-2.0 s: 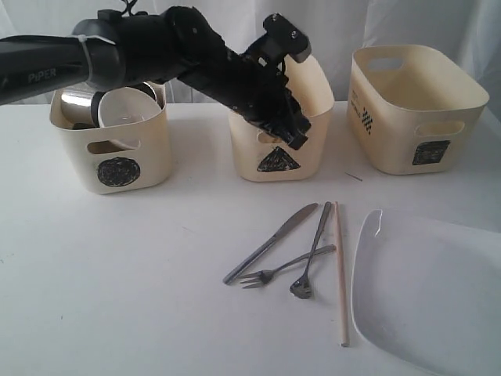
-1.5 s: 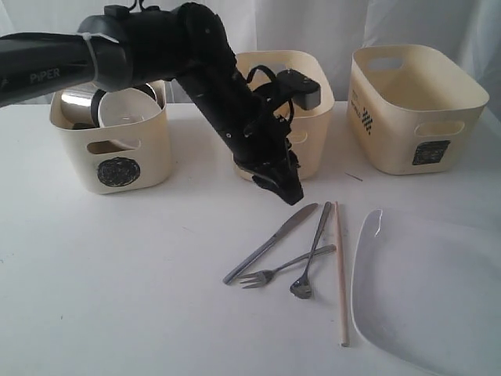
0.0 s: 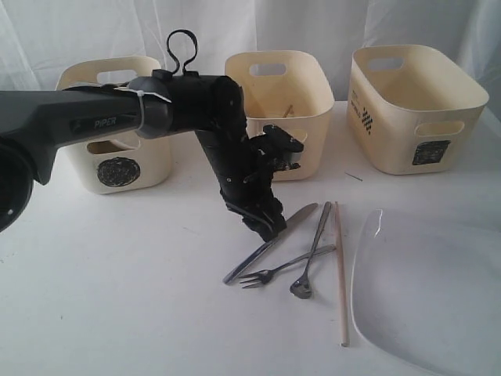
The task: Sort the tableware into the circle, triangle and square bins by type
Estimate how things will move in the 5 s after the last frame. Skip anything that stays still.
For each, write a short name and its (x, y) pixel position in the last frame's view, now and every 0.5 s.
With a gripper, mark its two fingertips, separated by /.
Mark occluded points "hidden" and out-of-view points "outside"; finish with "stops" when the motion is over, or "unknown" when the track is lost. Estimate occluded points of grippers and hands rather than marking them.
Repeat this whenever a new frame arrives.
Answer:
metal knife: (272, 240) (272, 240) (271, 240) (268, 239) (264, 246) (314, 174) (331, 98) (342, 55) (328, 52) (320, 60) (303, 114)
robot's left gripper: (264, 202)/(290, 221) (262, 212)/(288, 230) (264, 222)/(291, 242) (262, 237)/(279, 246) (263, 242)/(273, 247) (306, 171)/(317, 177) (352, 63)/(363, 71) (321, 54)/(330, 63) (310, 45)/(320, 53) (303, 58)/(312, 65) (296, 64)/(313, 76)

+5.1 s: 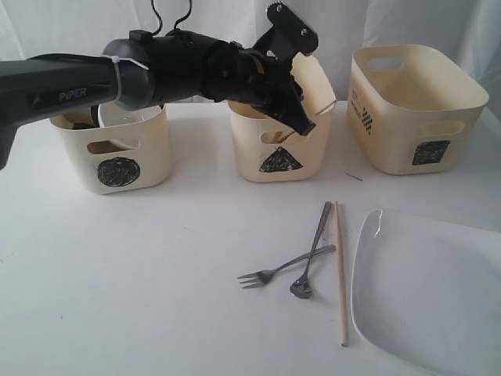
metal spoon: (312, 255) (312, 255) (312, 255) (312, 255) (312, 255) (312, 255) (312, 255) (309, 253) (300, 248) stops
metal fork: (284, 266) (284, 266) (284, 266) (284, 266) (284, 266) (284, 266) (284, 266) (282, 265) (273, 260) stops
robot's left gripper: (295, 70)/(312, 81) (316, 96)/(334, 109) (314, 137)/(332, 150) (315, 157)/(334, 168) (318, 186)/(349, 199) (320, 195)/(350, 208) (318, 206)/(347, 218) (318, 209)/(346, 219) (327, 215)/(334, 218) (342, 148)/(344, 149) (301, 188)/(324, 201)

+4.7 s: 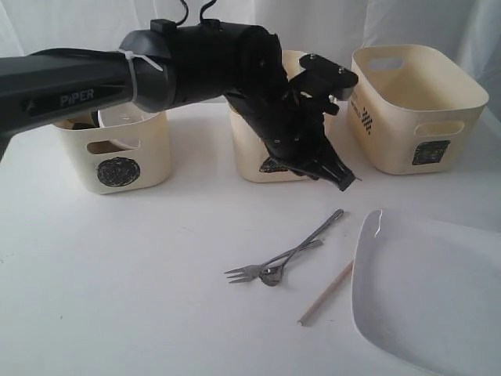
metal spoon: (299, 249) (299, 249) (299, 249) (300, 249) (302, 250) (303, 250) (303, 250) (303, 250) (303, 250) (305, 252) (309, 255)
robot's left gripper: (332, 150)/(336, 152) (299, 213)/(322, 226) (306, 222)/(329, 235) (292, 244)/(314, 258) (289, 253)/(310, 268) (302, 261)/(324, 275) (317, 273)/(341, 288) (290, 235)/(310, 254) (289, 230)/(310, 249) (288, 252)/(308, 270) (298, 261)/(320, 277)

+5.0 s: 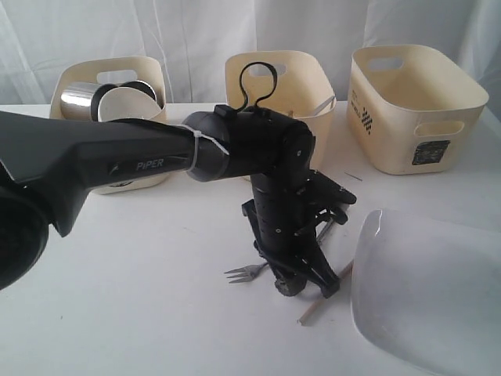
metal knife: (297, 128) (297, 128) (297, 128) (297, 128) (297, 128) (297, 128) (297, 128) (297, 127) (296, 127) (272, 137) hidden
metal spoon: (309, 255) (311, 256) (312, 258) (312, 258) (312, 258) (312, 258) (312, 258) (312, 258) (312, 258) (315, 258) (326, 187)
robot's left gripper: (298, 261)/(320, 277) (309, 266)/(334, 281) (308, 221)/(331, 237) (308, 232)/(331, 247) (310, 234)/(334, 246) (312, 233)/(338, 243) (322, 240)/(347, 254) (318, 237)/(343, 250) (317, 245)/(342, 258) (326, 248)/(333, 252) (333, 195)/(340, 199)

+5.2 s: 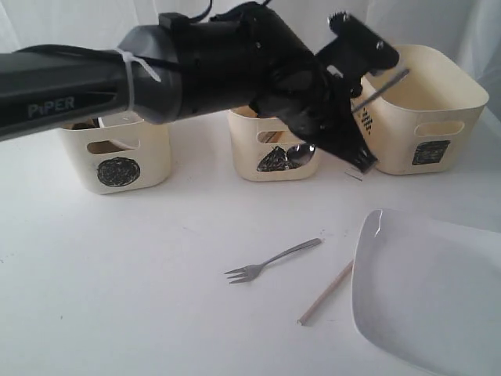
metal spoon: (343, 121) (304, 49) (298, 51) (294, 54) (287, 63) (283, 121) (275, 136) hidden hidden hidden (273, 137)
robot's left gripper: (350, 111)/(357, 116) (308, 30)/(315, 31) (310, 51)/(316, 53) (302, 44)/(309, 46) (295, 40)/(302, 42) (288, 43)/(304, 46) (286, 49)/(311, 55) (287, 121)/(309, 135) (283, 179)/(301, 197) (287, 236)/(307, 254) (288, 224)/(316, 253)

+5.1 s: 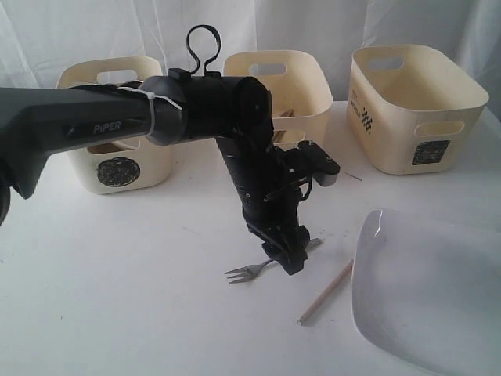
metal fork: (271, 261) (271, 261) (272, 262) (296, 166) (321, 69) (317, 57) (304, 43) (303, 68) (298, 74) (276, 136) (276, 136)
robot's left gripper: (289, 223)/(317, 253) (283, 234)/(308, 265) (288, 246)/(294, 254) (291, 215)/(295, 220) (338, 27)/(346, 29) (324, 27)/(331, 30) (308, 19)/(315, 21) (308, 44)/(314, 47) (301, 51)/(307, 54) (291, 45)/(313, 53) (332, 47)/(344, 52)

